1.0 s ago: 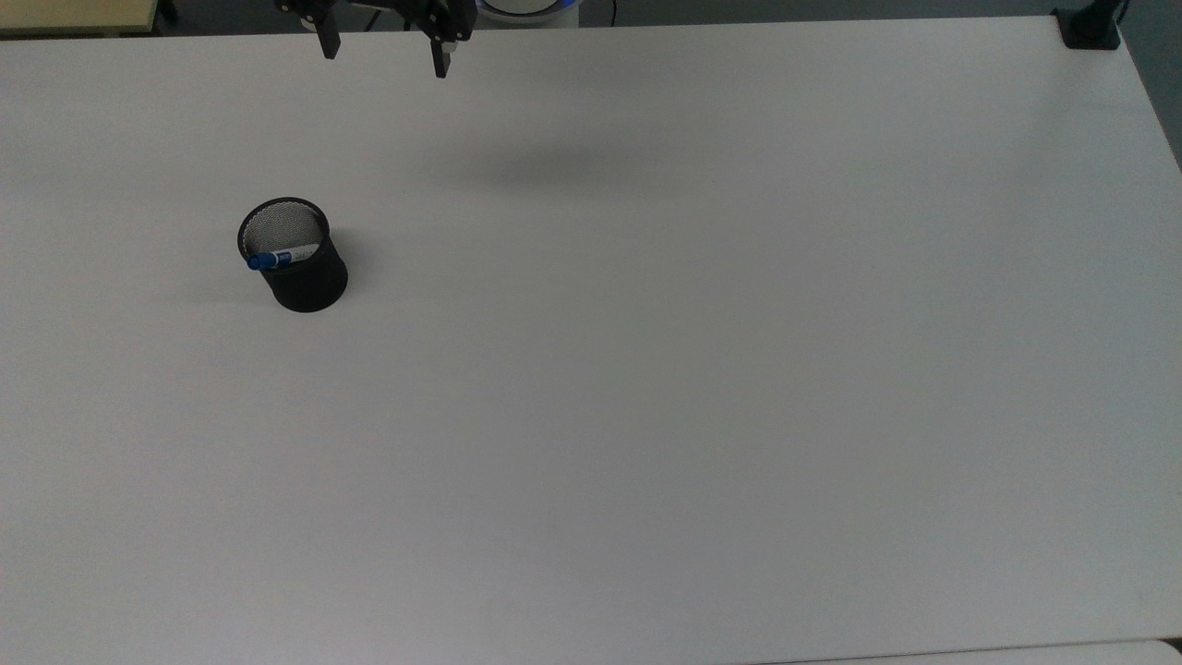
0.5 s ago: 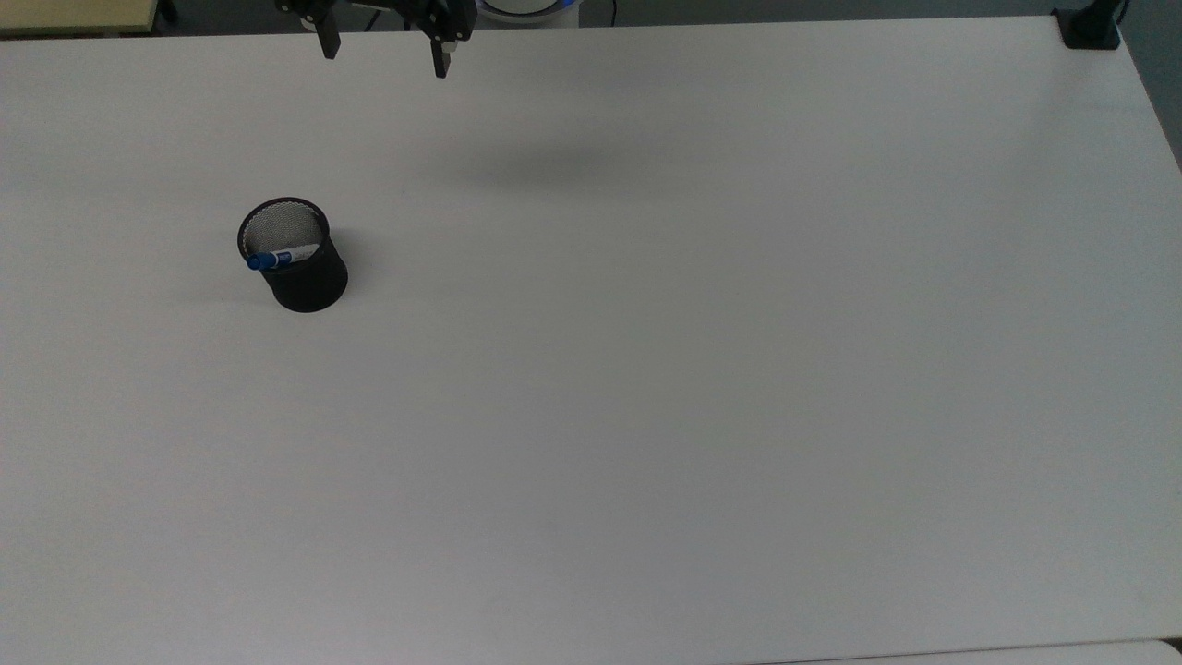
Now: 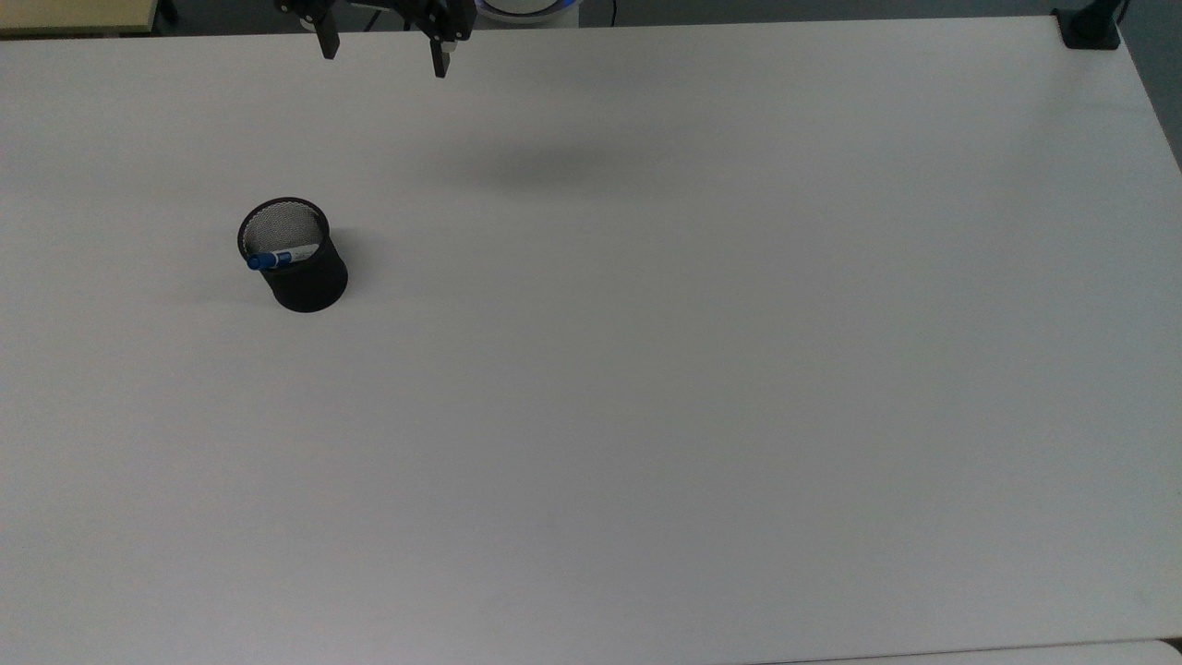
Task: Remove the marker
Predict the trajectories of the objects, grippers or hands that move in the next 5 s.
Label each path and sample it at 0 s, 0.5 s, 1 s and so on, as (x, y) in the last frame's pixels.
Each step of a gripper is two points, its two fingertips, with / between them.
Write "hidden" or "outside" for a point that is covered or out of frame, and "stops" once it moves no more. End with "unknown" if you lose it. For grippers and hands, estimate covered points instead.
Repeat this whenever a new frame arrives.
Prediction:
blue and white marker: (286, 255) (286, 255) (286, 255) (286, 255) (286, 255) (286, 255) (284, 253) (267, 237) (236, 155) (323, 113) (438, 180)
gripper: (337, 55)/(439, 72) (274, 61)/(379, 66) (194, 119)/(297, 133) (201, 193)/(295, 209) (213, 236)/(291, 256) (229, 253)/(290, 269) (247, 273)/(276, 282) (236, 265)/(252, 270) (182, 154)/(200, 160) (288, 122)/(306, 126) (428, 224)/(445, 225)

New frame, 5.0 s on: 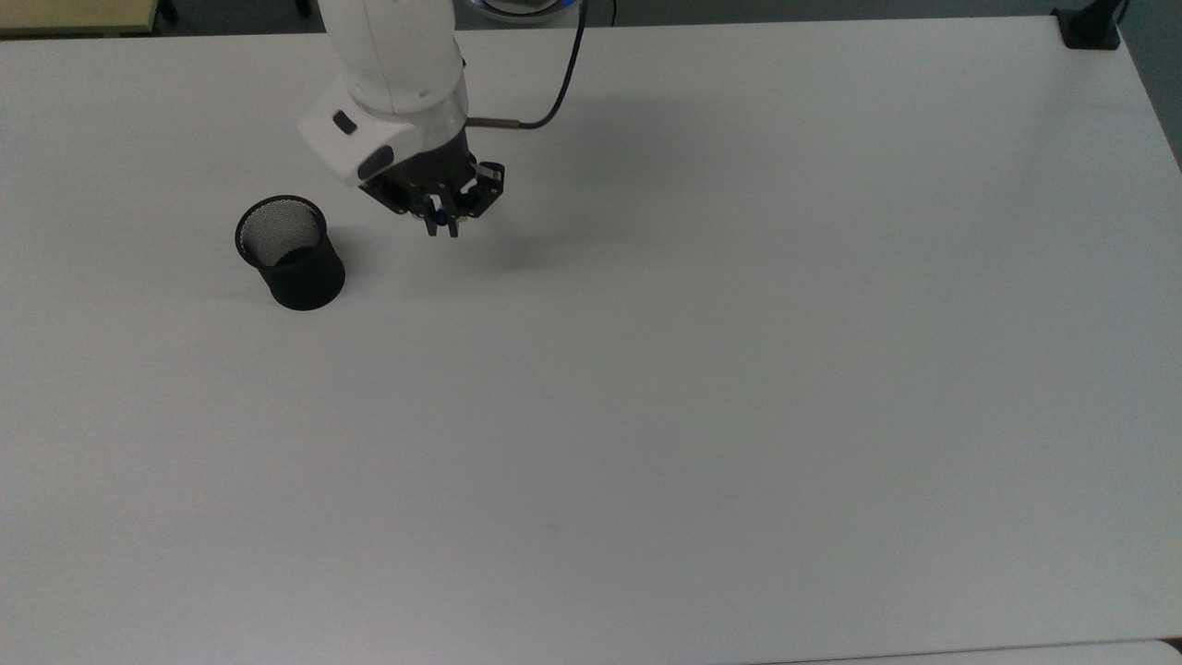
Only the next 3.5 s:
blue and white marker: (449, 187) (462, 236) (467, 272) (462, 279) stops
gripper: (435, 230)/(451, 231) (456, 292)/(471, 293) (442, 318)/(492, 323) (420, 310)/(504, 318) (383, 166)/(480, 179) (372, 8)/(476, 22) (349, 11)/(454, 22) (339, 21)/(445, 27)

